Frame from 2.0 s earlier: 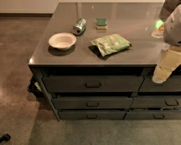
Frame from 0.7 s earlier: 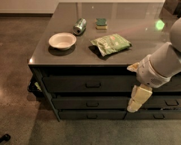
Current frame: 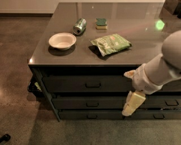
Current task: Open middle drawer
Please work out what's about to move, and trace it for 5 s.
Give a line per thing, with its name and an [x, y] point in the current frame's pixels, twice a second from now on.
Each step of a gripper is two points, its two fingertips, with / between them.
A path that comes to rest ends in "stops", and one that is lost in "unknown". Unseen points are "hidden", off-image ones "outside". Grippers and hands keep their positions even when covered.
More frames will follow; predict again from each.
robot gripper: [124, 74]/[125, 114] [119, 84]/[117, 121] [115, 89]/[112, 125] [113, 93]/[108, 127] [110, 97]/[105, 130] [110, 97]/[105, 129] [112, 95]/[107, 126] [113, 96]/[108, 126] [113, 97]/[108, 126] [113, 98]/[108, 125] [111, 97]/[107, 124]

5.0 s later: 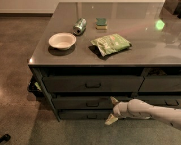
dark gray drawer with black handle: [92, 103] [92, 103] [92, 103] [92, 103] [92, 103] [92, 103] [92, 104] [92, 104] [92, 105] [92, 106] [92, 108]
robot gripper: [111, 97]/[107, 124] [109, 95]/[106, 120] [109, 94]/[105, 119] [109, 94]/[105, 119] [109, 94]/[105, 119] [108, 95]/[105, 121] [108, 96]/[104, 122] [108, 96]/[104, 123] [109, 97]/[104, 123] [109, 101]/[104, 127] [109, 106]/[104, 132]

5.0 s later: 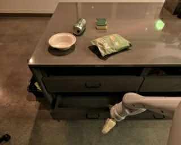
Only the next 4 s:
robot gripper: [109, 106]/[104, 132] [109, 107]/[104, 135] [111, 112]/[105, 139] [113, 116]/[106, 143] [112, 115]/[107, 143] [111, 112]/[106, 140] [109, 102]/[104, 129] [108, 104]/[103, 130] [108, 108]/[104, 134]

